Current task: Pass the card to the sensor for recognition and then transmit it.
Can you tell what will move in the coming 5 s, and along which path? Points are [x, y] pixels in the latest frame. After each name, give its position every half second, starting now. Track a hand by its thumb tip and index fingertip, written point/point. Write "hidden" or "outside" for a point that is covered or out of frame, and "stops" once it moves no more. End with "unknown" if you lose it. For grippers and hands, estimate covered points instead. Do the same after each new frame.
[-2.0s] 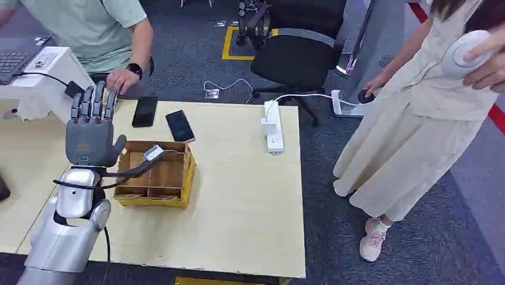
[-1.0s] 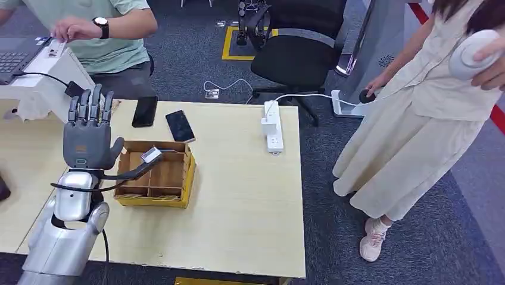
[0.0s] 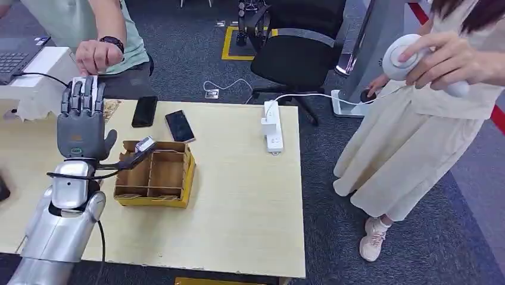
white ID card: [85, 89] [100, 106] [107, 107] [106, 114] [101, 119] [96, 115] [92, 113] hidden hidden [84, 139] [99, 138]
white handheld controller: [421, 65] [415, 65] [436, 80] [448, 87] [446, 74] [449, 68] [452, 72] [471, 75] [493, 78] [502, 63] [494, 79]
robot hand: [114, 131]/[102, 83] [112, 118]/[98, 71] [109, 122]/[96, 74] [107, 131]/[99, 88] [103, 131]/[96, 91] [98, 125]/[95, 111] [96, 121]/[95, 110] [91, 123]/[90, 113] [86, 127]/[85, 119] [89, 145]/[89, 137] [103, 146]/[104, 136]
seated person's hand with watch: [84, 68]/[82, 74] [95, 83]/[94, 89] [99, 85]/[99, 92] [99, 91]/[99, 98] [96, 97]/[95, 105] [96, 95]/[96, 103] [101, 86]/[97, 93] [106, 84]/[101, 89] [111, 83]/[107, 87] stops
standing person's right hand (image side): [423, 40]/[400, 59] [418, 39]/[395, 58] [442, 53]/[419, 74] [453, 59]/[431, 81] [452, 46]/[429, 68] [456, 39]/[433, 62] [458, 43]/[435, 66] [478, 49]/[458, 69] [503, 56]/[486, 72] outside [503, 67]/[483, 83]

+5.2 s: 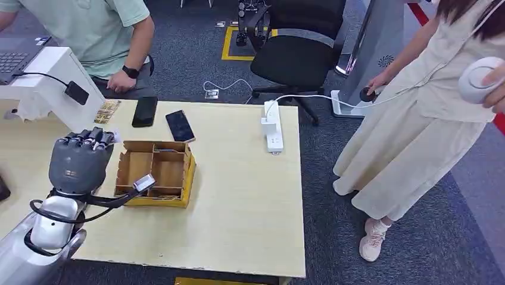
white ID card: [106, 138] [110, 139] [108, 141] [87, 141] [60, 145] hidden hidden hidden hidden hidden hidden
white handheld controller: [491, 86] [470, 113] [472, 138] hidden [501, 179] [490, 193] [477, 211] [491, 234] [474, 227] [458, 215] [451, 211]
robot hand: [108, 146]/[110, 136] [111, 145]/[114, 135] [109, 145]/[113, 134] [90, 145]/[92, 134] [63, 148]/[64, 138] [64, 155]/[66, 145] [72, 161]/[75, 152] [66, 172]/[69, 163] [73, 183]/[77, 174] [89, 192]/[93, 184] [95, 188]/[99, 179]
standing person's right hand (image side): [503, 67]/[483, 83] [474, 92]/[452, 112] [476, 120]/[458, 139] outside outside outside [492, 191]/[474, 219] [504, 216]/[492, 243] [485, 210]/[468, 235] [463, 198]/[446, 223] [449, 192]/[432, 217]

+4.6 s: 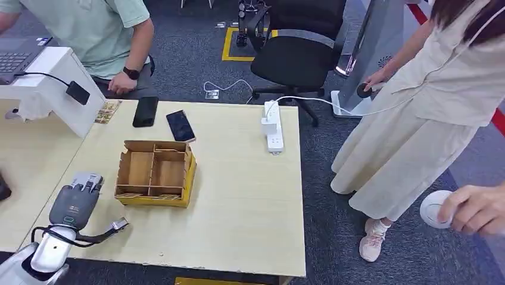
white handheld controller: [455, 213] [450, 211] [447, 211] [446, 211] [440, 203] [444, 201] [464, 189] [495, 193] hidden hidden [499, 220]
robot hand: [94, 194]/[98, 186] [95, 187]/[99, 178] [98, 185]/[102, 176] [102, 188]/[107, 179] [96, 186]/[100, 177] [95, 183]/[98, 173] [92, 178]/[93, 168] [91, 174]/[91, 165] [66, 159]/[67, 149] [45, 157]/[47, 148] [73, 165]/[76, 156]
seated person's hand with watch: [112, 83]/[109, 89] [112, 83]/[109, 89] [112, 83]/[109, 89] [112, 83]/[109, 89] [112, 83]/[109, 89] [112, 83]/[109, 89] [112, 83]/[109, 89] [98, 44]/[100, 49] outside [62, 6]/[69, 12] [71, 16]/[76, 25]
standing person's right hand (image side): [458, 194]/[441, 220] [446, 191]/[430, 216] [440, 189]/[425, 216] [439, 189]/[424, 218] [434, 181]/[418, 210] [440, 180]/[424, 209] [472, 169]/[456, 198] outside outside outside outside

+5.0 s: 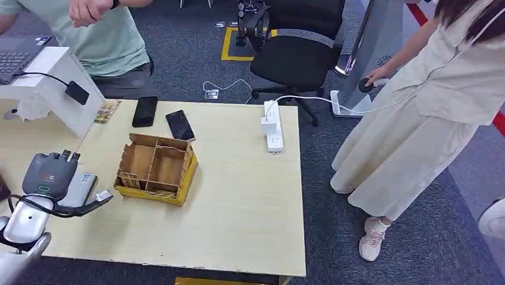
white handheld controller: [499, 220] [496, 222] [465, 209] [450, 207] [451, 214] [447, 216] [430, 205] [408, 197] [402, 195] [406, 201] [422, 218]
robot hand: [73, 165]/[76, 156] [64, 175]/[64, 165] [45, 174]/[44, 164] [56, 171]/[57, 162] [77, 181]/[79, 172] [85, 186]/[87, 177] [69, 180]/[67, 171] [81, 177]/[80, 168] [82, 176]/[80, 166] stops
seated person's hand with watch: [71, 16]/[76, 25] [77, 20]/[80, 29] [62, 11]/[62, 17] [92, 54]/[95, 60] [100, 64]/[104, 71] [102, 65]/[106, 72] [102, 65]/[107, 72] [102, 65]/[107, 72] [104, 63]/[108, 69] [106, 63]/[110, 68] [106, 67]/[110, 73]
standing person's right hand (image side): outside outside [476, 188]/[458, 220] [444, 186]/[428, 215] [434, 194]/[432, 226] [429, 197]/[432, 229] [422, 188]/[412, 217] [402, 178]/[391, 207] [396, 176]/[384, 205] [399, 182]/[388, 212] [413, 197]/[404, 230]

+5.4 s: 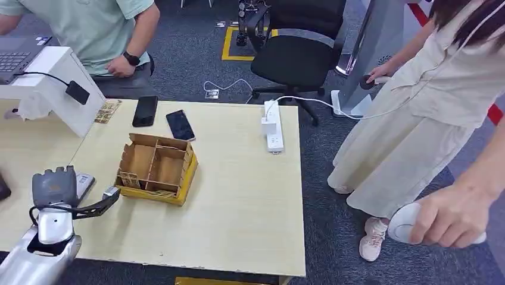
gray card reader: [73, 189] [73, 189] [73, 189] [77, 189] [81, 188] [83, 189] [95, 194] stops
white handheld controller: [432, 227] [407, 216] [382, 205] [387, 206] [392, 208] [392, 203] [386, 204] [403, 215] [417, 224] [420, 223] [423, 204]
robot hand: [73, 178]/[70, 168] [77, 177]/[74, 167] [80, 176]/[78, 166] [86, 181]/[84, 172] [92, 187]/[90, 178] [88, 187]/[86, 177] [82, 179]/[79, 169] [91, 180]/[89, 170] [95, 185]/[94, 175] [97, 193]/[97, 185] [88, 191]/[88, 182]
seated person's hand with watch: [107, 68]/[110, 74] [103, 64]/[109, 69] [100, 60]/[108, 64] [88, 100]/[95, 110] [77, 139]/[82, 156] [71, 157]/[78, 176] [74, 136]/[76, 151] [108, 81]/[113, 88] [112, 71]/[115, 78] stops
standing person's right hand (image side): [421, 204]/[414, 241] [398, 196]/[389, 228] [375, 189]/[364, 215] [380, 190]/[369, 217] [385, 190]/[375, 218] [386, 185]/[375, 214] [379, 186]/[368, 215] [395, 197]/[384, 226] [406, 206]/[397, 235] [406, 205]/[398, 234] [416, 185]/[403, 213]

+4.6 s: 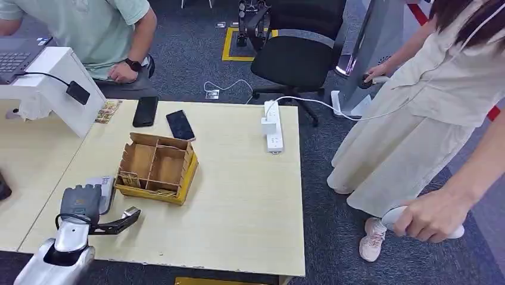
white ID card: hidden hidden hidden hidden hidden hidden [103, 94] [103, 94] [100, 96] [96, 91] [92, 85]
white handheld controller: [420, 223] [423, 199] [427, 166] [415, 101] [365, 53] [335, 44] [322, 45] [314, 50] [314, 52] [323, 54] [334, 57]
robot hand: [97, 195]/[98, 187] [86, 190]/[85, 181] [78, 180]/[75, 171] [78, 151]/[73, 141] [84, 117]/[76, 106] [95, 99]/[89, 88] [104, 99]/[96, 86] [107, 98]/[99, 85] [105, 101]/[95, 87] [102, 107]/[87, 81] [100, 115]/[77, 74]
seated person's hand with watch: [110, 72]/[113, 79] [110, 72]/[113, 79] [110, 72]/[113, 80] [110, 72]/[112, 79] [88, 45]/[88, 56] [74, 61]/[72, 72] [91, 74]/[86, 80] [97, 80]/[92, 83] [96, 82]/[98, 91] [96, 79]/[99, 88] [96, 74]/[98, 82]
standing person's right hand (image side): [406, 205]/[398, 233] [419, 180]/[404, 208] [431, 146]/[409, 174] [422, 80]/[397, 104] [368, 29]/[346, 51] [336, 22]/[316, 43] [323, 23]/[303, 44] [316, 28]/[296, 50] [316, 30]/[295, 50] [325, 32]/[303, 51] [336, 35]/[313, 53]

